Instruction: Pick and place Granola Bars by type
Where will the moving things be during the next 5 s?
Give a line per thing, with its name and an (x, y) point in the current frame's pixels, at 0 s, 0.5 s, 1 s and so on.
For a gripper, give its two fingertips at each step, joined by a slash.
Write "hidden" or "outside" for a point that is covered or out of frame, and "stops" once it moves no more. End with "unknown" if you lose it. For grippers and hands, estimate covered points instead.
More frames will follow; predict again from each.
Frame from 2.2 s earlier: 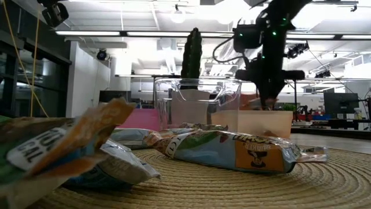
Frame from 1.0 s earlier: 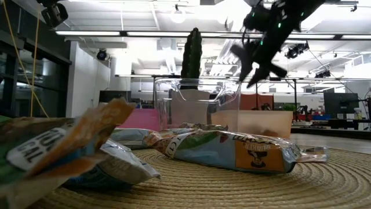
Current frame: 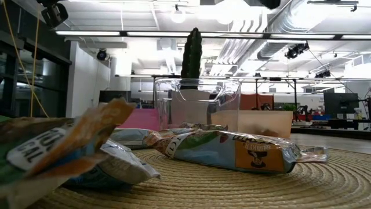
light blue Quaker granola bar: (233, 150) (233, 150) (233, 150) (233, 150) (233, 150) (233, 150) (233, 150) (233, 150) (233, 150) (226, 141) (198, 113)
orange and green chocolate granola bar: (49, 151) (49, 151) (49, 151) (49, 151) (49, 151) (49, 151) (49, 151) (49, 151) (49, 150) (46, 141) (41, 110)
robot's right gripper: outside outside outside outside (115, 8)/(139, 46) (182, 82)/(198, 94) (207, 93)/(221, 103) (197, 122)/(219, 126) (216, 173)/(236, 163) (225, 168)/(234, 164) (180, 102)/(188, 105)

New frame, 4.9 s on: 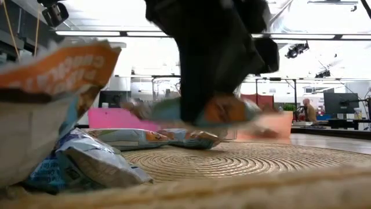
robot's right gripper: (191, 122)/(199, 124) (133, 10)/(140, 17) outside outside outside outside outside outside outside outside (162, 16)/(171, 24)

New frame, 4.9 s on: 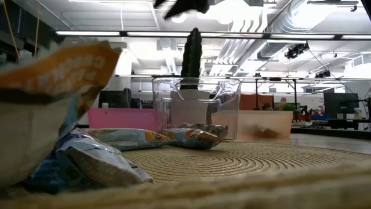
light blue Quaker granola bar: hidden (132, 23) (129, 68) (126, 95) (120, 96) (117, 98) hidden hidden hidden hidden hidden
robot's left gripper: outside (134, 5)/(137, 3) (136, 54)/(141, 54) (131, 92)/(136, 91) (126, 102)/(133, 100) (124, 95)/(138, 90) (128, 35)/(133, 18) (103, 16)/outside outside (52, 39)/(65, 9) (51, 82)/(72, 56)
robot's right gripper: (155, 7)/(164, 17) (167, 12)/(177, 22) (166, 0)/(176, 12) outside/(177, 8) outside/(177, 8) outside/(178, 9) outside/(179, 9) outside/(179, 9) outside/(180, 11) (176, 5)/(186, 16) outside

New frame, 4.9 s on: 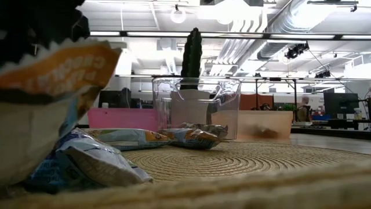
orange and green chocolate granola bar: (41, 110) (41, 110) (41, 110) (41, 110) (44, 110) (46, 110) (46, 111) (47, 112) stops
robot's left gripper: (48, 77)/(69, 52) (50, 88)/(75, 63) (40, 93)/(66, 69) (55, 113)/(78, 94) (45, 129)/(67, 115) (66, 124)/(87, 110) (58, 125)/(80, 112) (50, 135)/(72, 123) (47, 138)/(70, 126) stops
robot's right gripper: outside/(206, 2) outside outside outside/(283, 11) (281, 9)/(280, 31) (281, 16)/(279, 35) (272, 36)/(271, 50) (257, 61)/(256, 72) (270, 97)/(266, 101) (271, 106)/(270, 107) (269, 103)/(269, 103)

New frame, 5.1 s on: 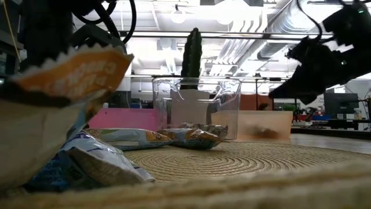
foil-wrapped granola bar: hidden hidden hidden hidden hidden hidden (116, 3) (130, 1) (126, 16) (130, 39) hidden
orange and green chocolate granola bar: (48, 114) (49, 116) (49, 116) (49, 116) (53, 116) (58, 116) (63, 116) stops
robot's left gripper: (48, 139)/(71, 129) (48, 139)/(70, 129) (46, 139)/(68, 129) (47, 139)/(64, 131) (59, 116)/(68, 108) (97, 48)/(103, 34) outside outside (123, 6)/(126, 0) (129, 50)/(133, 46) (124, 87)/(129, 84)
robot's right gripper: (268, 96)/(268, 96) (272, 75)/(272, 75) (280, 61)/(280, 61) (283, 66)/(283, 66) (284, 66)/(284, 66) (287, 65)/(287, 65) stops

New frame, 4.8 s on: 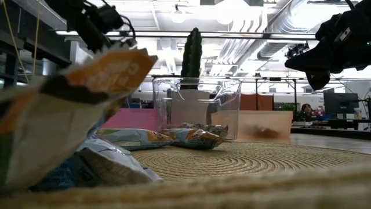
robot's left gripper: (127, 75)/(132, 71) (121, 95)/(126, 93) (120, 96)/(126, 94) (117, 97)/(126, 93) (135, 66)/(142, 57) (144, 7)/outside outside outside outside (183, 13)/(145, 17) (190, 58)/(155, 66)

